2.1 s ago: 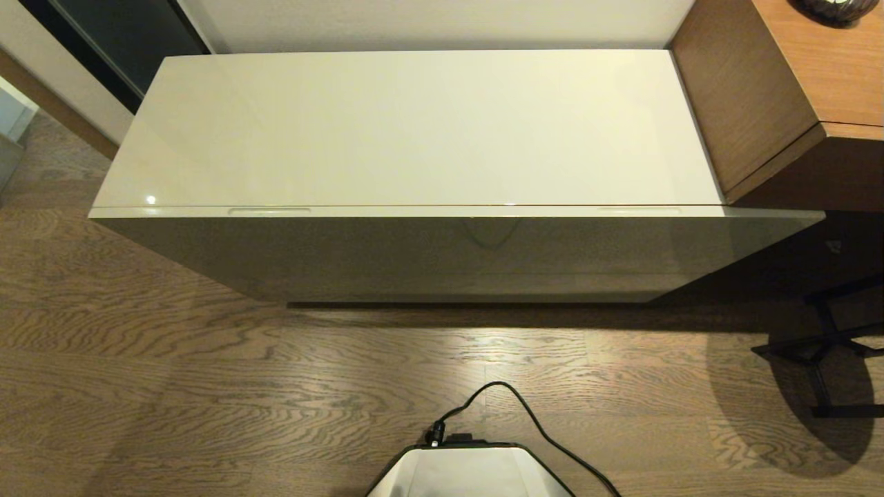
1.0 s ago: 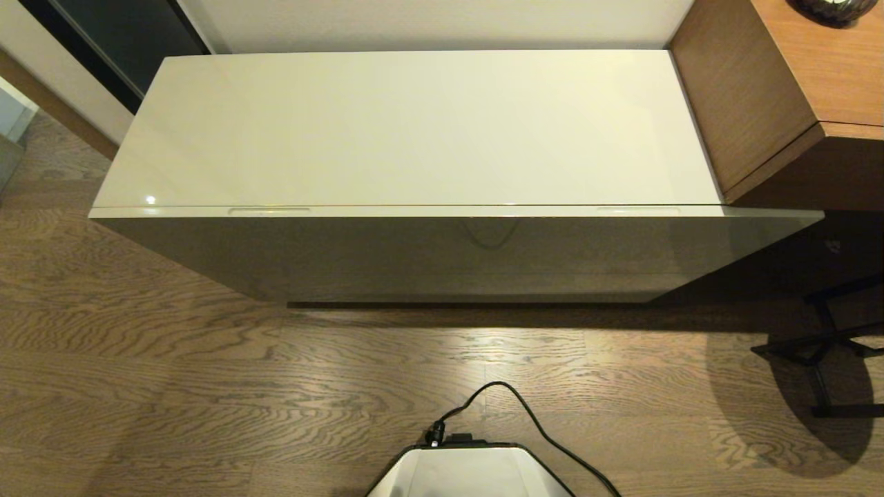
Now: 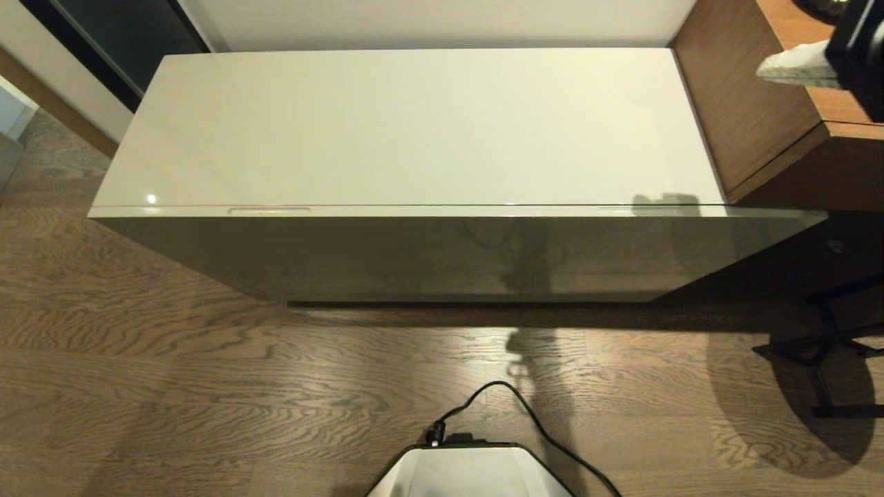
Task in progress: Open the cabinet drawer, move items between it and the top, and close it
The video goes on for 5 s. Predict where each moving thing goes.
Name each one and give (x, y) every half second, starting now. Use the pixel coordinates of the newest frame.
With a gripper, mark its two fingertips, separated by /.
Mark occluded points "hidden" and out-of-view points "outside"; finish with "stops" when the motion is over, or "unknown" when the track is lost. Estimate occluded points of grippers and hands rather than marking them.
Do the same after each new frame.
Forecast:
white cabinet drawer: (457, 228) (457, 228) (457, 228) (457, 228) (457, 228) (457, 241) (457, 257) (457, 273) (457, 294) (457, 308) (457, 308)
food bag with green label: hidden hidden hidden hidden hidden hidden hidden (467, 291) (467, 318) (467, 335) (467, 335)
robot's right gripper: (767, 61)/(768, 62) (704, 125)/(706, 126) (656, 188)/(658, 189) (638, 197)/(640, 197) (633, 198)/(635, 198) (629, 218)/(630, 218) (625, 277)/(627, 277) (658, 325)/(660, 326) (782, 407)/(785, 408) (857, 392)/(860, 394) outside

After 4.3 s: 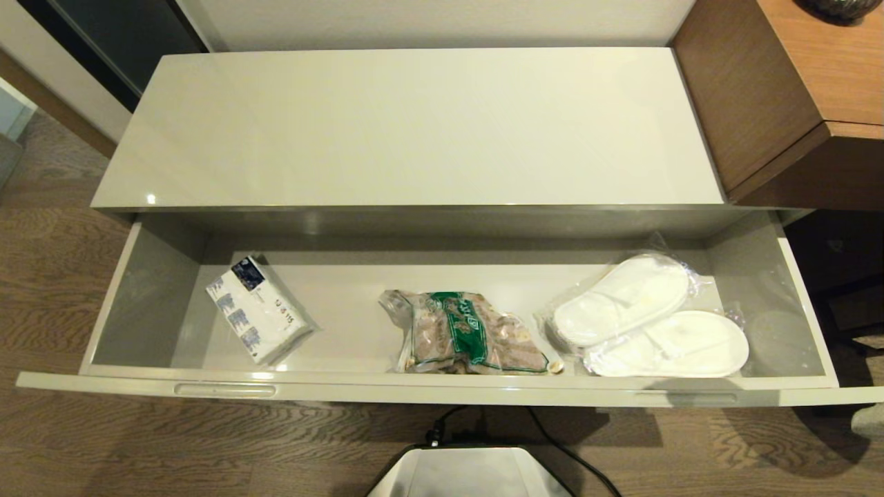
robot's right gripper: (847, 415)/(850, 417) outside outside outside outside outside outside outside outside outside outside

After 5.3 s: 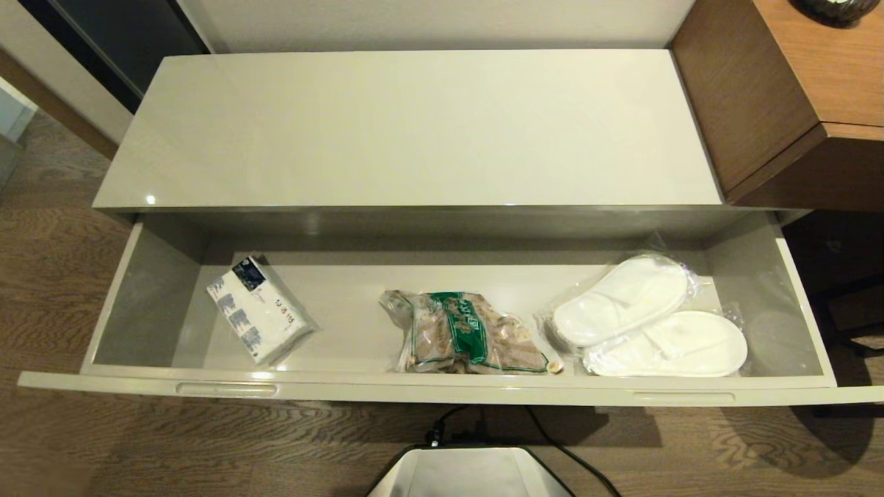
robot's left gripper: outside outside outside outside outside outside outside outside (214, 257)/(217, 256) (262, 296)/(265, 294) (268, 308)/(271, 307)

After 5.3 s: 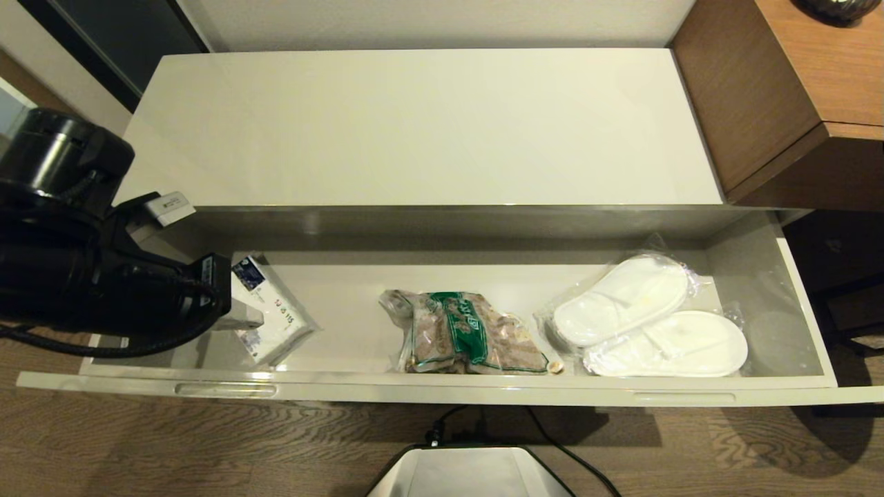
robot's left gripper: (265, 319)/(267, 318) (264, 326)/(267, 325) (266, 327)/(268, 326) (265, 333)/(268, 331) (265, 335)/(267, 334) (263, 339)/(266, 338) (263, 338)/(266, 337) (293, 293)/(295, 291) (305, 279)/(307, 278) (322, 288)/(325, 287) (346, 292)/(349, 291)

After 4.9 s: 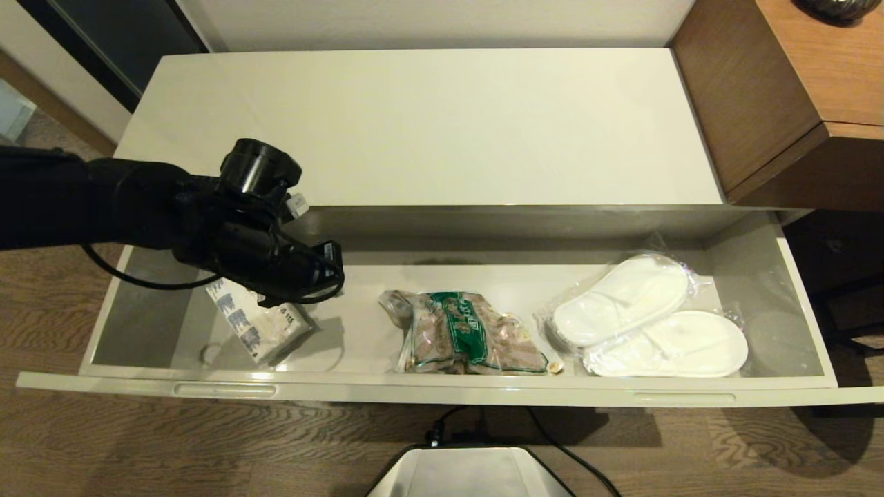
robot's left gripper: (343, 289)/(345, 289) (356, 293)/(358, 293) (366, 296)/(368, 295) (374, 299)/(377, 298) (379, 302)/(381, 301) (381, 306)/(383, 305) (387, 306)/(393, 303) (380, 307)/(417, 290) (382, 316)/(430, 291) (386, 330)/(435, 302) (387, 338)/(433, 308)

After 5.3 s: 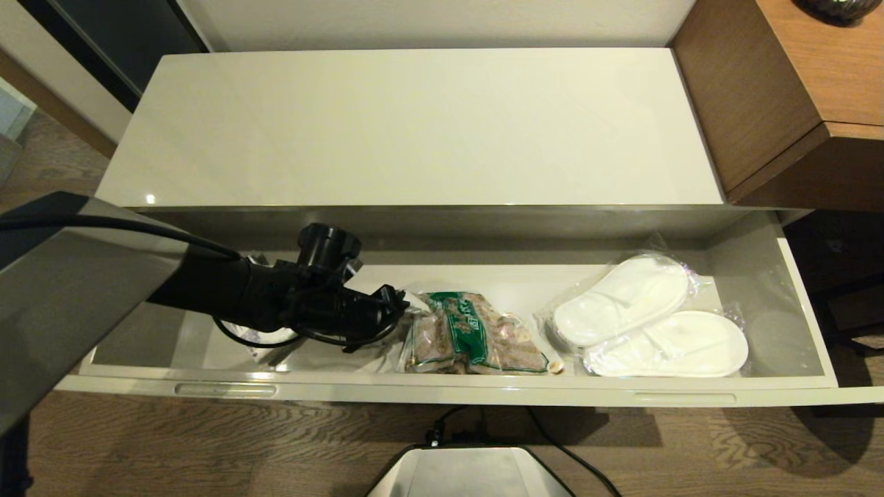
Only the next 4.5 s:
food bag with green label: (467, 335) (468, 335) (473, 335) (479, 334) (483, 333) stops
robot's left gripper: (389, 339)/(433, 309) (394, 345)/(437, 316) (404, 349)/(448, 322) (414, 351)/(459, 325) (419, 348)/(466, 324) (421, 346)/(470, 325) stops

